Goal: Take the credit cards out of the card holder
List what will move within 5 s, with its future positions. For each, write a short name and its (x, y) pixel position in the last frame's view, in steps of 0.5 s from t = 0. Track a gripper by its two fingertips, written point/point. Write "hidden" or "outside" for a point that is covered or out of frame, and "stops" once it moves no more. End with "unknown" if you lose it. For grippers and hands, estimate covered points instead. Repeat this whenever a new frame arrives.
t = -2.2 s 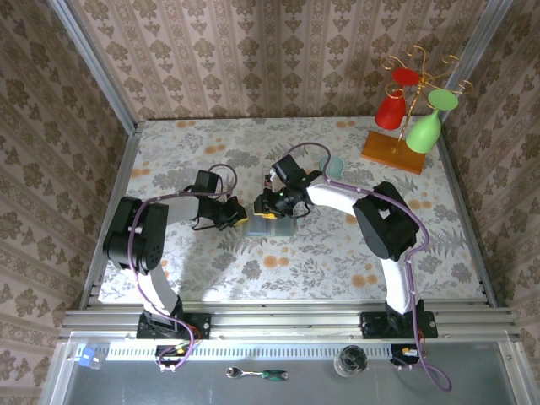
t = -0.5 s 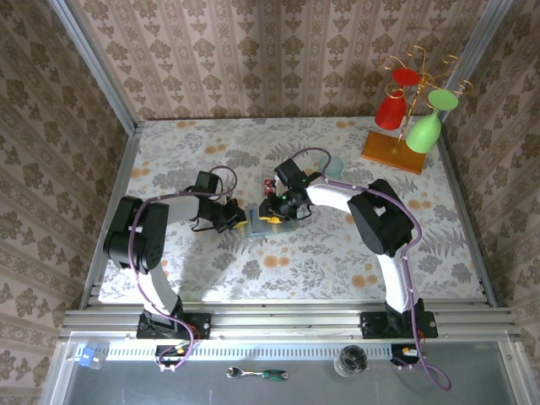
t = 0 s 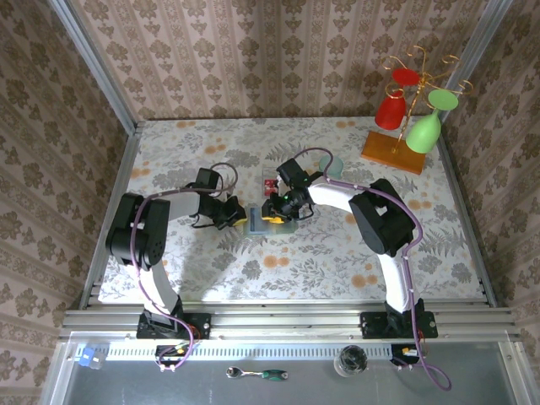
robot's left gripper: (246, 219)/(246, 219) (245, 219)/(245, 218) (244, 215)/(246, 214) (254, 214)/(258, 211) (256, 216)/(260, 213) (257, 219)/(261, 216) (259, 216)/(263, 213) (268, 211)/(272, 208) (277, 211)/(281, 209) (282, 213)/(288, 209) (281, 210)/(287, 206)
robot's right gripper: (264, 217)/(271, 219) (266, 218)/(273, 220) (267, 218)/(273, 220) (267, 218)/(273, 220) (267, 218)/(273, 220) (267, 218)/(273, 220) (269, 215)/(276, 218) (278, 204)/(284, 207) (291, 201)/(297, 205) stops

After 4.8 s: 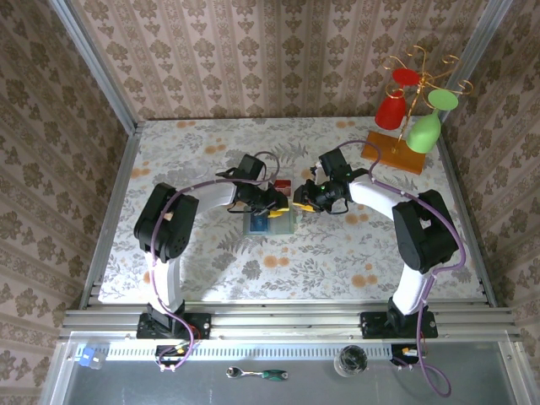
robot's left gripper: (283, 212)/(288, 209) (271, 209)/(276, 205) (254, 212)/(258, 208) (251, 216)/(254, 213) (251, 216)/(252, 216) (247, 221)/(248, 221) stops
robot's right gripper: (294, 202)/(301, 205) (282, 204)/(289, 208) (271, 210)/(278, 213) (266, 212)/(273, 215) (263, 212)/(270, 215) (262, 215)/(269, 217) stops

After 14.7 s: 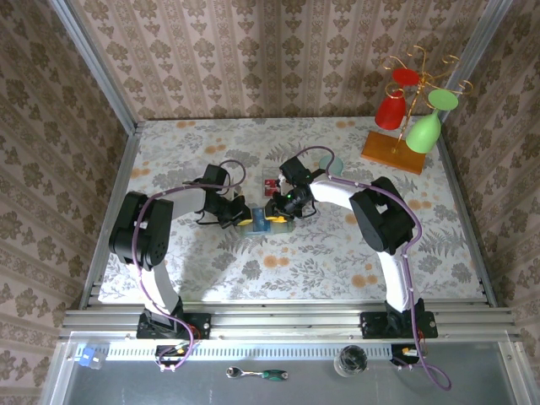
blue credit card: (262, 219) (261, 219) (264, 218) (270, 217) (279, 211) (291, 191) (283, 173) (279, 167) (281, 165) (281, 171) (282, 174)
robot's left gripper: (251, 220)/(251, 220) (251, 220)/(251, 220) (250, 220)/(250, 220) (250, 220)/(250, 220) (250, 218)/(251, 218) (247, 212)/(247, 212) (243, 211)/(244, 211) stops
robot's right gripper: (267, 217)/(273, 219) (264, 217)/(269, 219) (265, 217)/(266, 218) (274, 215)/(274, 215) (282, 208)/(282, 208) (294, 188)/(294, 188) (286, 168)/(286, 168) (283, 163)/(283, 163) (283, 161)/(283, 161) (284, 168)/(284, 168) (285, 170)/(285, 166)

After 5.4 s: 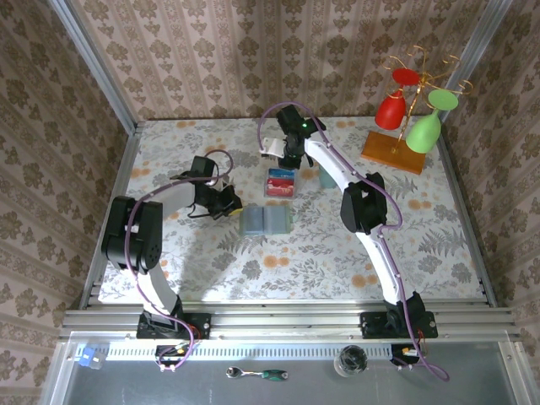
robot's left gripper: (241, 209)/(242, 209) (242, 209)/(242, 208) (242, 208)/(243, 207) (242, 214)/(243, 213) (243, 221)/(244, 221) (244, 222)/(244, 221) (244, 222)/(245, 221) (244, 222)/(245, 222) (244, 222)/(244, 222) (240, 221)/(241, 221) (247, 219)/(250, 217)
robot's right gripper: (285, 164)/(286, 160) (283, 163)/(285, 157) (277, 170)/(281, 163) (274, 194)/(280, 191) (267, 205)/(272, 206) (254, 215)/(262, 216) (252, 216)/(259, 217) (254, 219)/(261, 220) (258, 220)/(265, 221) stops

